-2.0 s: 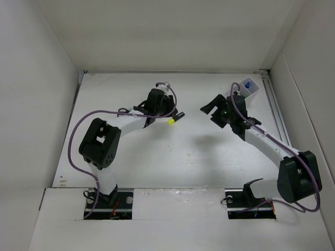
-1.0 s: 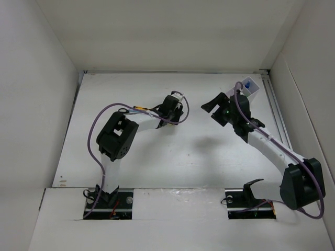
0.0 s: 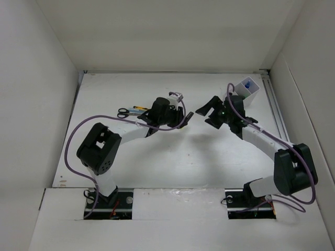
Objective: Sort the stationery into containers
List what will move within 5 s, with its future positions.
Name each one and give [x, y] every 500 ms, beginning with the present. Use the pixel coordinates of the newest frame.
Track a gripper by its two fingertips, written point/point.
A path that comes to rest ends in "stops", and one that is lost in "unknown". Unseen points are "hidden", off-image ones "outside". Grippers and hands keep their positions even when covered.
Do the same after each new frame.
yellow and black highlighter: [186, 120] [189, 124] [190, 124] hidden hidden hidden hidden hidden hidden [241, 97] [241, 97]
left gripper: [187, 122]/[185, 125] [189, 124]/[187, 127] [191, 123]/[192, 128] [182, 112]/[190, 123] [176, 104]/[187, 117] [166, 98]/[178, 110] [154, 98]/[165, 111] [143, 101]/[149, 112] [133, 108]/[132, 116] [127, 111]/[121, 119] [127, 112]/[121, 120]
right gripper: [196, 111]/[205, 121] [193, 117]/[199, 122] [192, 116]/[194, 119] [209, 106]/[211, 109] [228, 96]/[230, 98] [238, 90]/[241, 92] [236, 90]/[241, 92] [227, 95]/[232, 97] [208, 106]/[212, 109] [195, 114]/[199, 118] [192, 118]/[195, 121]

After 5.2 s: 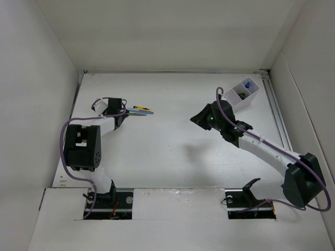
black-handled scissors: [131, 113] [131, 113] [131, 113] [131, 113] [131, 114] [132, 118] [138, 122] [151, 122] [154, 123] [156, 123] hidden
left gripper: [127, 112]/[121, 120] [126, 112]/[121, 119] [125, 112]/[120, 118] [125, 112]/[121, 118] [126, 112]/[122, 116] [126, 114]/[124, 117] [132, 118]/[130, 121] [145, 116]/[144, 118] [149, 115]/[148, 117] [153, 115]/[152, 117] [154, 114]/[157, 117]
right gripper: [190, 119]/[194, 122] [188, 121]/[192, 124] [187, 121]/[191, 124] [186, 121]/[190, 124] [186, 121]/[190, 124] [183, 121]/[191, 126] [171, 122]/[181, 128] [154, 116]/[164, 120] [155, 114]/[161, 118] [156, 113]/[158, 116] [186, 102]/[189, 105]

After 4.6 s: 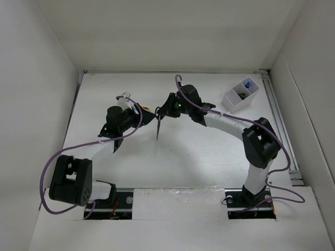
black-handled scissors: [159, 121] hidden hidden hidden hidden hidden [242, 96] stops
left gripper: [154, 114]/[155, 117] [154, 114]/[157, 117] [154, 114]/[159, 118] [151, 113]/[156, 117] [145, 112]/[150, 116] [141, 109]/[144, 114] [138, 106]/[138, 111] [140, 103]/[137, 109] stops
right gripper: [158, 111]/[160, 113] [192, 101]/[194, 103] [226, 90]/[228, 92] [229, 88]/[232, 90] [226, 89]/[231, 93] [215, 98]/[219, 102] [202, 108]/[205, 113] [200, 111]/[203, 115] [197, 111]/[201, 116] [195, 114]/[200, 117] [193, 115]/[197, 119]

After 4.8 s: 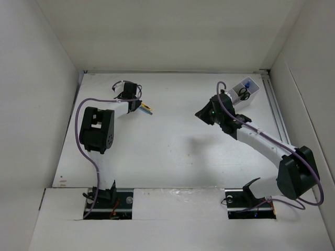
light blue utility knife: [142, 109] [142, 109] [142, 109] [142, 109] [142, 110] [142, 115] [152, 127] [158, 131] [162, 132] [165, 133] [178, 123]
left gripper: [142, 102]/[136, 109] [142, 105]/[140, 111] [142, 106]/[140, 111] [143, 103]/[137, 108] [142, 103]/[137, 107] [143, 109]/[139, 112] [154, 119]/[150, 122] [160, 123]/[157, 126] [164, 123]/[162, 126] [168, 123]/[166, 126] [165, 119]/[168, 124]
right gripper: [195, 115]/[199, 118] [191, 116]/[195, 120] [189, 117]/[193, 121] [187, 117]/[193, 121] [186, 118]/[193, 123] [183, 118]/[191, 123] [180, 119]/[188, 123] [176, 120]/[183, 124] [170, 120]/[176, 124] [166, 120]/[170, 124] [181, 113]/[183, 116]

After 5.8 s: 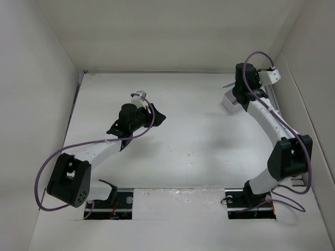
light blue utility knife: [233, 84] [234, 92] [233, 98] hidden [232, 93] [232, 93] [232, 93] hidden [232, 93] stops
yellow utility knife: hidden hidden [144, 106] [144, 106] [145, 106] [147, 105] [147, 104] [149, 114] [158, 121] [169, 123] [171, 123]
left gripper: [155, 106]/[166, 117] [153, 108]/[162, 118] [150, 110]/[158, 119] [147, 110]/[152, 118] [152, 107]/[148, 112] [154, 104]/[147, 109] [153, 105]/[148, 109] [153, 117]/[149, 120] [160, 121]/[157, 125] [170, 123]/[168, 126] [172, 122]/[171, 126]
right gripper: [238, 81]/[240, 83] [233, 86]/[236, 88] [229, 89]/[233, 91] [218, 90]/[221, 95] [202, 100]/[207, 107] [193, 103]/[202, 111] [199, 97]/[209, 107] [197, 101]/[205, 109] [181, 110]/[191, 117] [170, 114]/[178, 119] [170, 115]/[173, 118]

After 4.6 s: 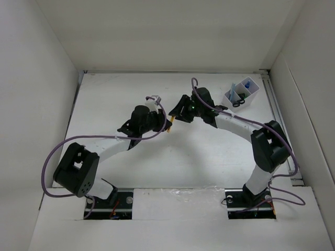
yellow utility knife: [171, 123] [176, 118] [203, 93] [224, 81] hidden hidden hidden [236, 97] [236, 97] hidden [236, 97]
left gripper: [172, 123]/[170, 126] [169, 120]/[172, 126] [158, 111]/[175, 124] [157, 112]/[174, 123] [157, 112]/[174, 123] [157, 112]/[174, 123] [157, 112]/[174, 123] [156, 112]/[173, 123] [154, 111]/[172, 122] [150, 109]/[165, 119] [140, 109]/[157, 117]
right gripper: [169, 114]/[176, 119] [175, 110]/[179, 113] [205, 86]/[208, 89] [227, 78]/[229, 81] [229, 86]/[232, 89] [228, 88]/[231, 90] [226, 88]/[230, 91] [223, 87]/[230, 91] [218, 78]/[224, 89] [198, 98]/[212, 109] [188, 123]/[202, 131]

